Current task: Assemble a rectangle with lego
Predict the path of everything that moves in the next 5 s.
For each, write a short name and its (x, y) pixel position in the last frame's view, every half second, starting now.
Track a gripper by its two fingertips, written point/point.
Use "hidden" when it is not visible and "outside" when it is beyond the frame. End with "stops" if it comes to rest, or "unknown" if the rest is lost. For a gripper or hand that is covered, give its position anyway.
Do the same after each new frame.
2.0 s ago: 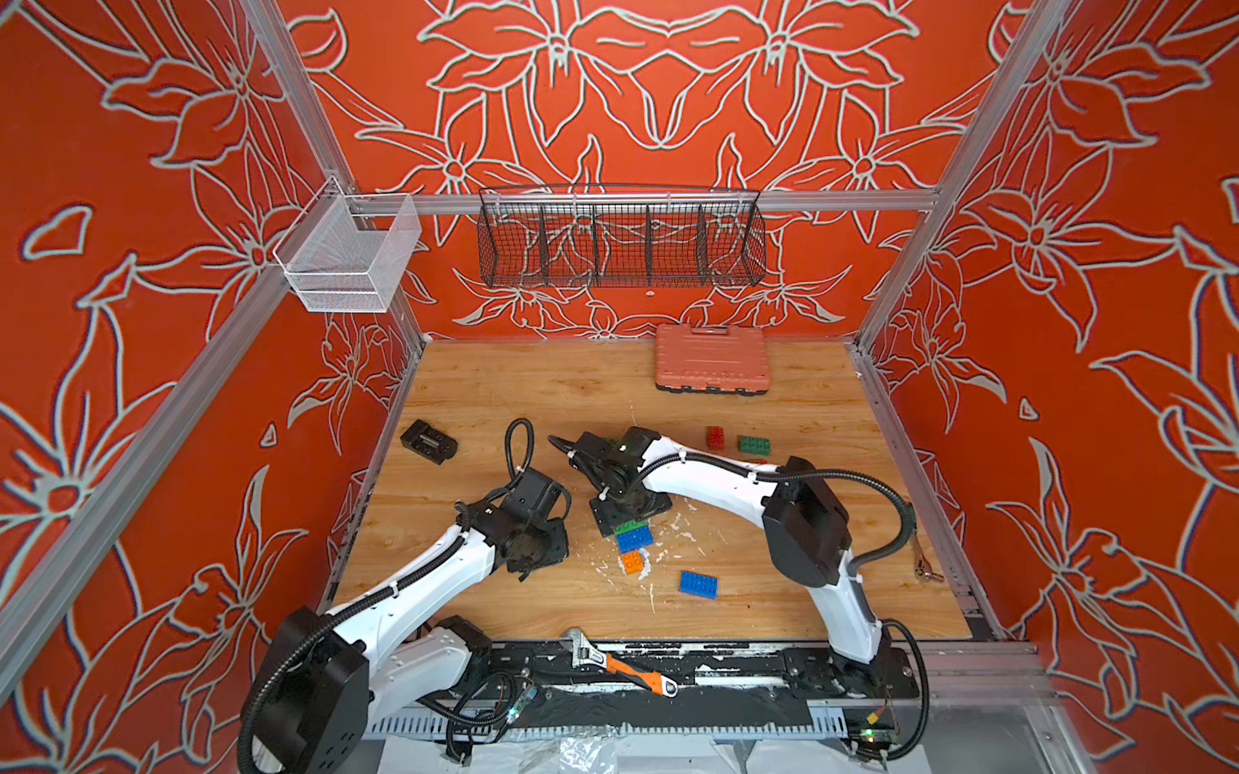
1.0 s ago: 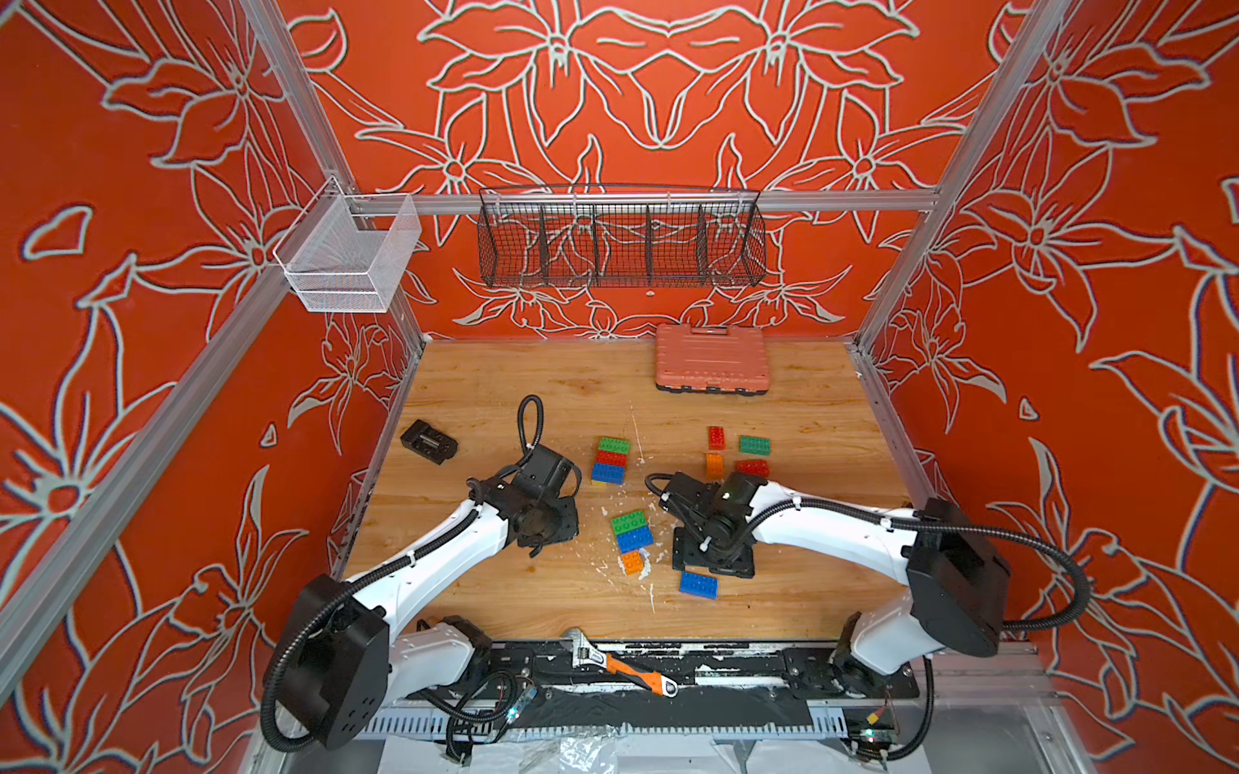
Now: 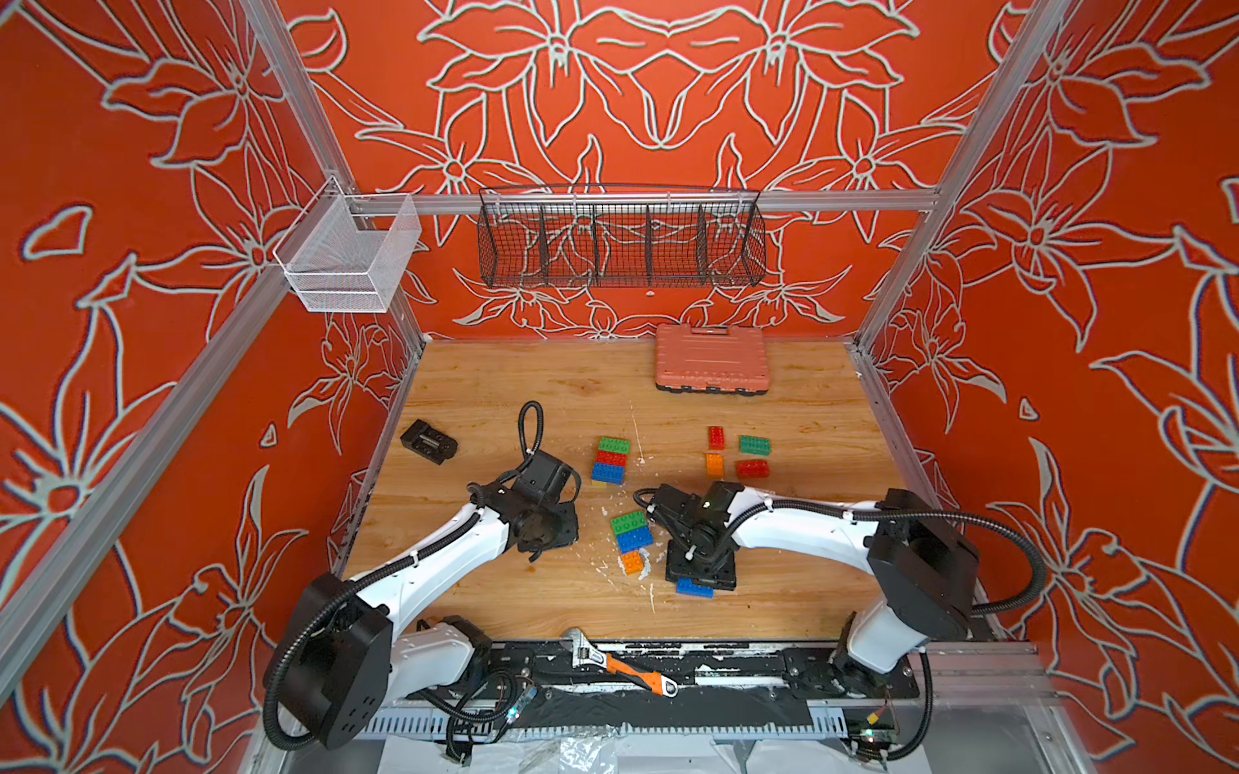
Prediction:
blue lego brick: (695, 586) (697, 586) (674, 561) (659, 556) (645, 557) stops
right gripper: (674, 580)/(720, 588) (674, 584)/(720, 588) (656, 563)/(698, 559) (640, 560)/(681, 553) (625, 561)/(666, 552) (621, 561)/(662, 551) (620, 562)/(662, 552) (619, 564)/(661, 553) (618, 565)/(660, 553) (613, 567)/(662, 550) (641, 534)/(685, 520)

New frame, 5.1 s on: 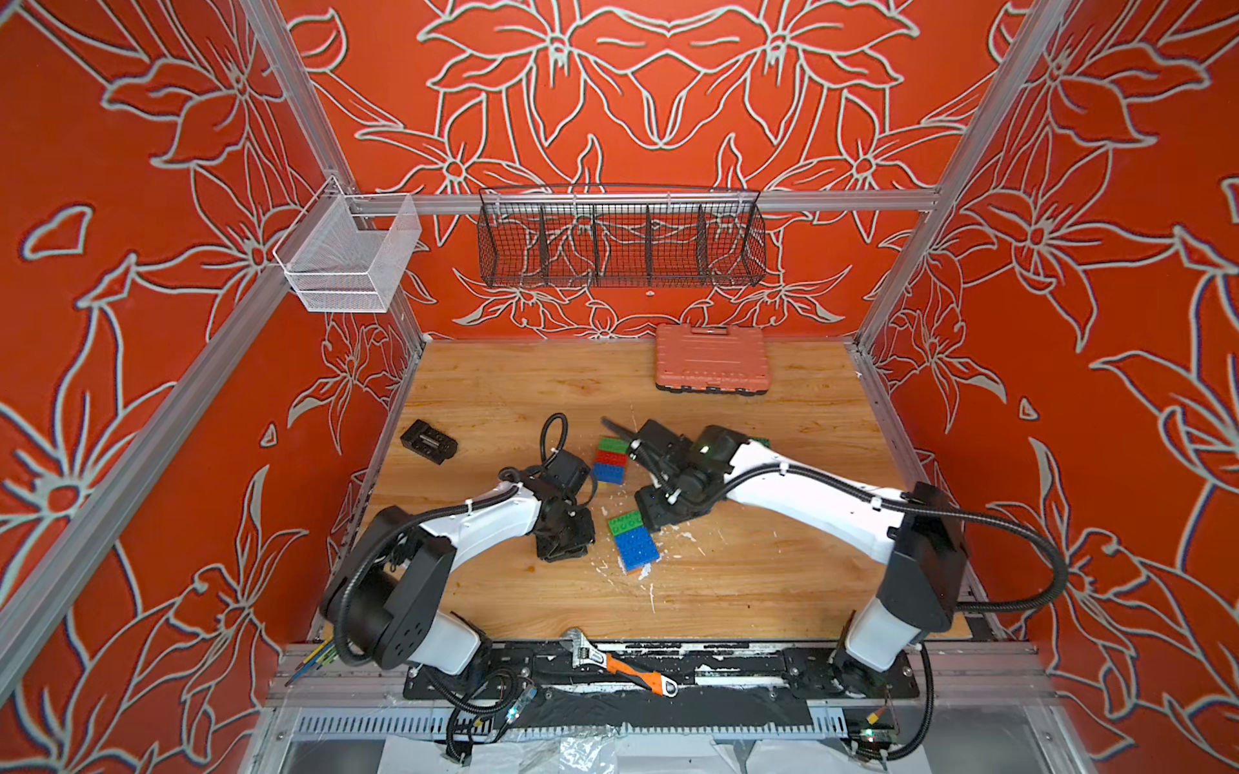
left gripper: (554, 559)/(579, 553) (579, 540)/(606, 534) (583, 534)/(610, 528) (585, 530)/(612, 526) (556, 522)/(585, 515) (538, 500)/(567, 493) (532, 494)/(561, 486) (531, 501)/(560, 493) (530, 503)/(559, 495) stops
right gripper: (648, 526)/(691, 513) (674, 497)/(718, 488) (679, 488)/(724, 480) (679, 490)/(724, 482) (695, 455)/(738, 451) (698, 437)/(735, 434) (701, 432)/(733, 430) (703, 436)/(730, 436) (705, 442)/(730, 442) (702, 447)/(728, 447) (699, 451)/(726, 451)

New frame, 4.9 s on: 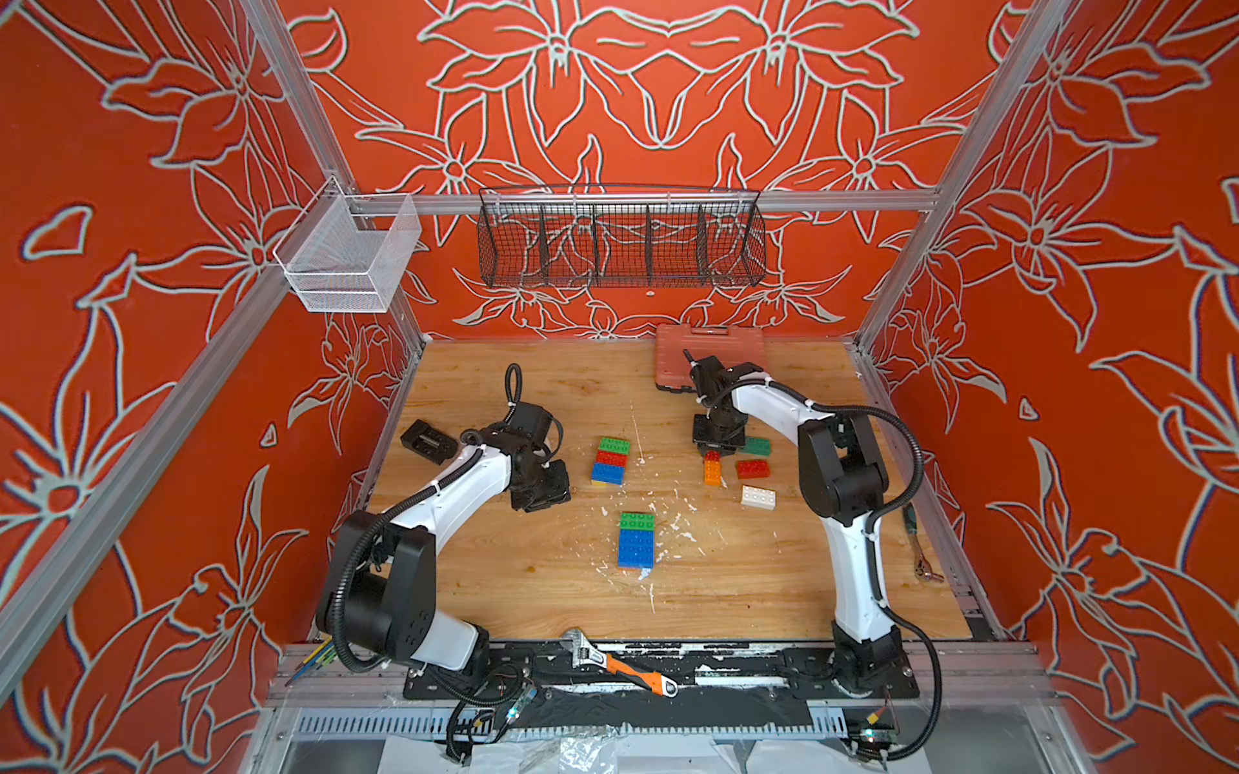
left gripper: (527, 511)/(556, 503) (527, 511)/(556, 503) (527, 512)/(556, 504) (527, 513)/(556, 505) (527, 511)/(556, 503) (531, 497)/(562, 489) (537, 483)/(568, 477) stops
right gripper: (699, 449)/(726, 449) (699, 458)/(729, 459) (699, 467)/(730, 467) (699, 470)/(730, 470) (701, 467)/(729, 467) (715, 445)/(734, 440) (735, 435)/(756, 438) (740, 443)/(764, 449) (737, 444)/(763, 448) (734, 438)/(759, 443) (731, 433)/(756, 438)

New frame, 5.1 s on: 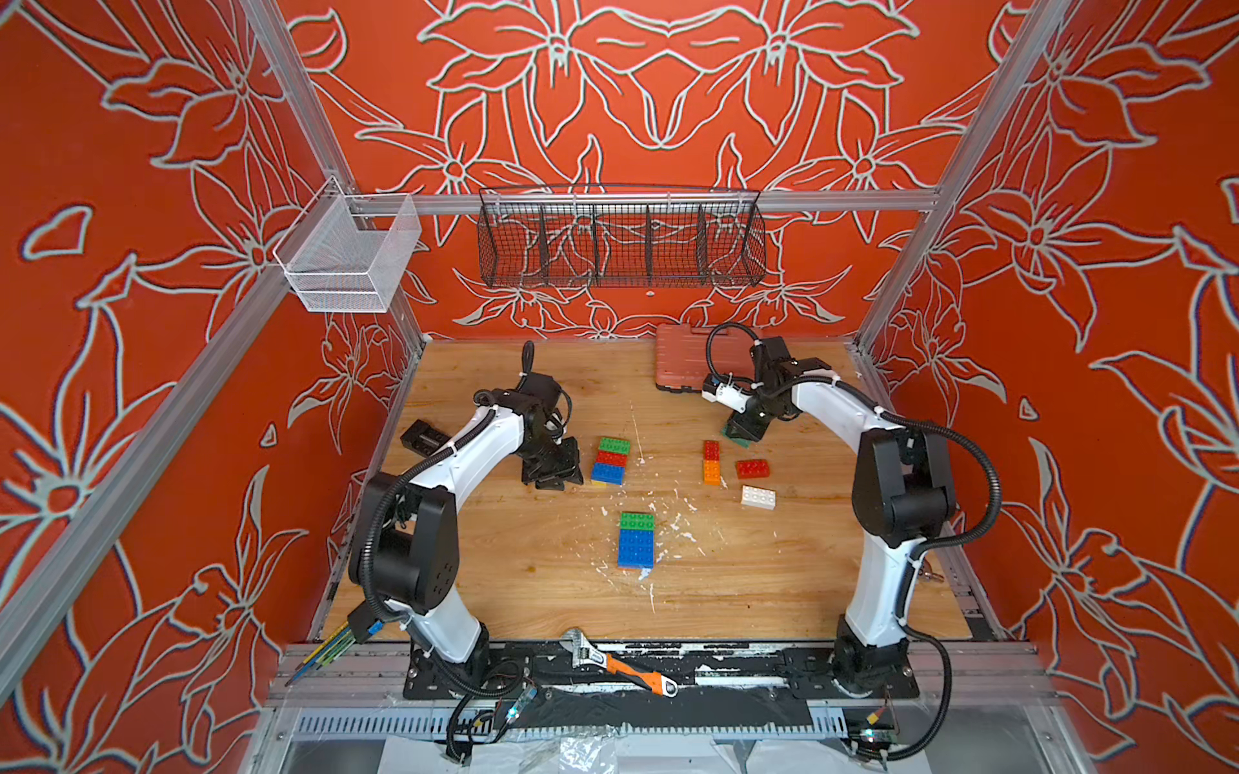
dark green lego brick: (741, 433) (729, 438) (722, 439) (722, 438) (723, 447) (724, 453) (724, 454) stops
right gripper: (730, 432)/(755, 437) (717, 436)/(743, 441) (710, 437)/(738, 443) (710, 436)/(738, 442) (712, 445)/(739, 449) (711, 451)/(738, 455) stops

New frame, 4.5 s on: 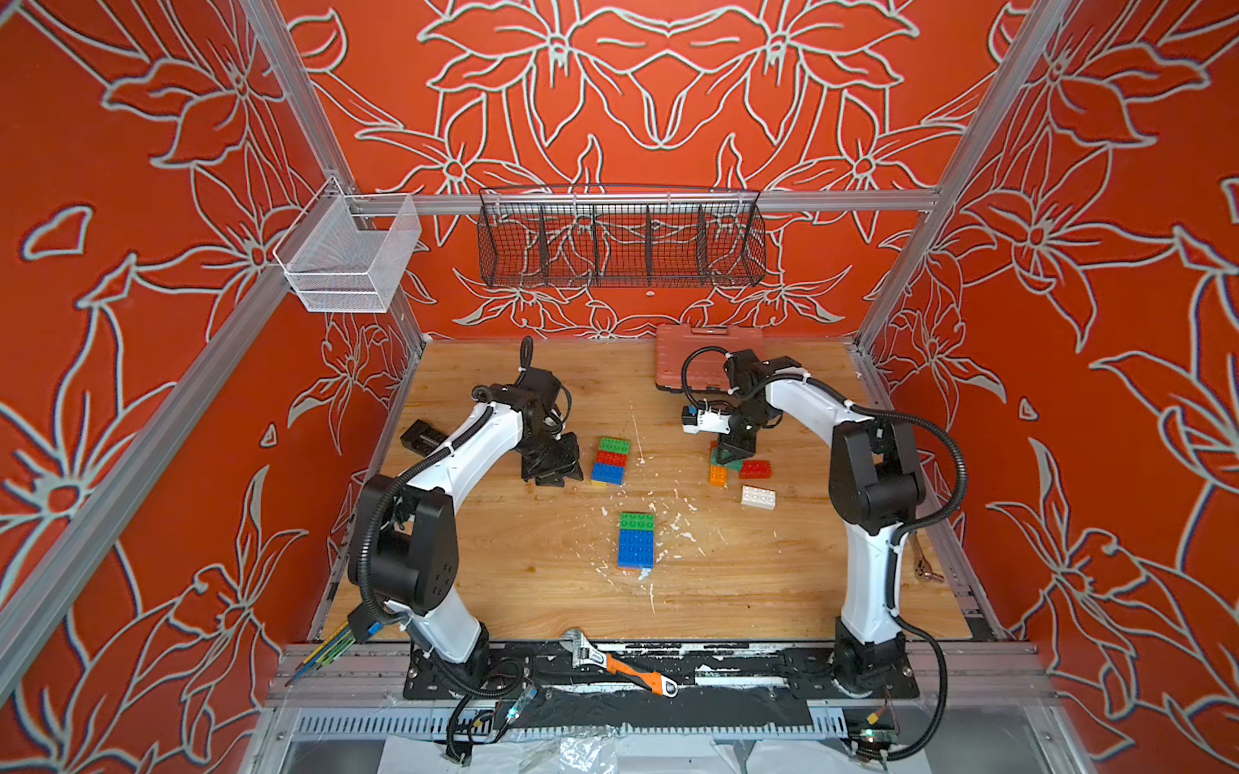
orange lego brick: (718, 474) (719, 474) (720, 474) (720, 474) (720, 474) (716, 484) (710, 495) stops
dark green lego brick: (728, 461) (730, 461) (732, 462) (732, 462) (732, 462) (728, 471) (724, 482) (722, 484) (722, 482) (726, 484) (734, 492)
right gripper: (716, 455)/(741, 461) (718, 456)/(743, 461) (720, 457)/(745, 462) (720, 457)/(745, 462) (719, 457)/(745, 462) (715, 464)/(741, 471) (710, 474)/(736, 482) (709, 476)/(734, 484) (709, 474)/(736, 482) (712, 476)/(738, 484) (720, 485)/(745, 492)

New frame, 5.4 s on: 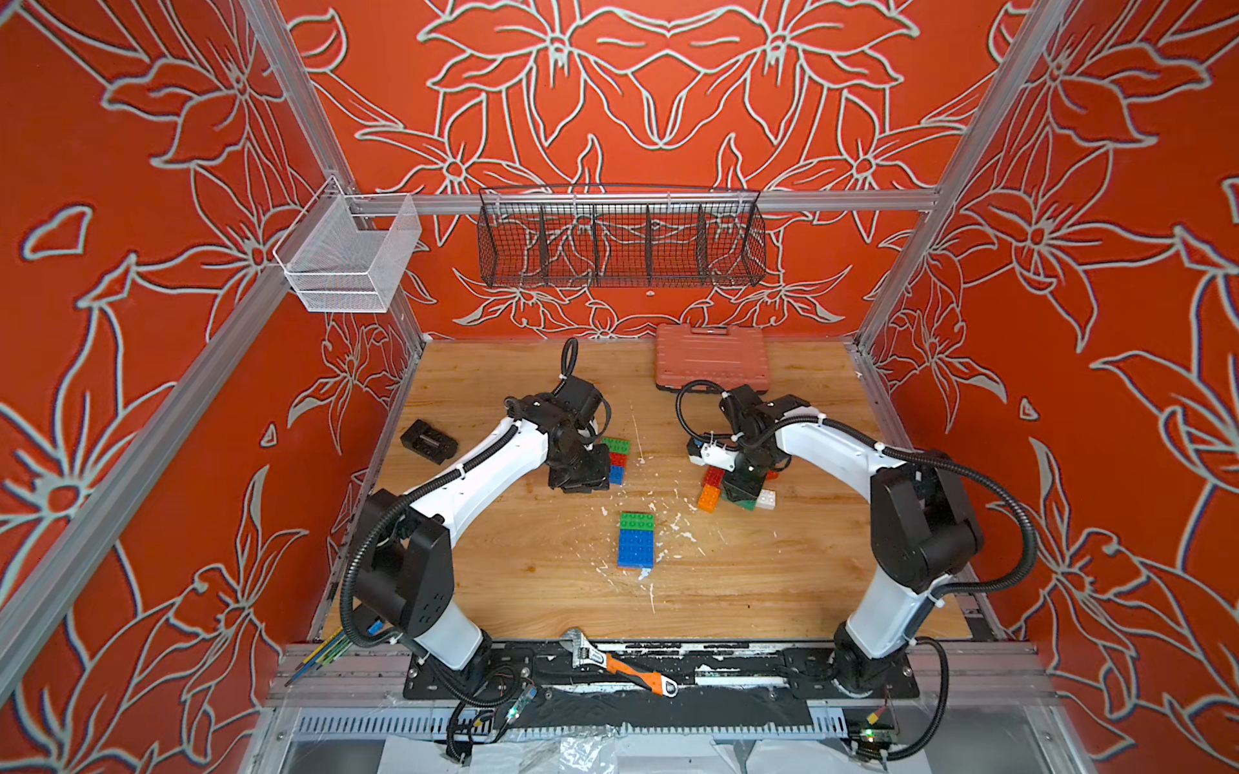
dark green lego brick: (740, 499) (738, 504) (738, 507) (735, 507) (733, 508) (728, 501) (715, 471) (716, 477) (718, 481) stops
right gripper: (726, 491)/(751, 499) (723, 496)/(750, 504) (722, 499)/(749, 507) (719, 499)/(746, 507) (717, 500)/(744, 508) (713, 493)/(740, 501) (701, 464)/(728, 471) (703, 469)/(728, 477) (703, 473)/(728, 481) stops

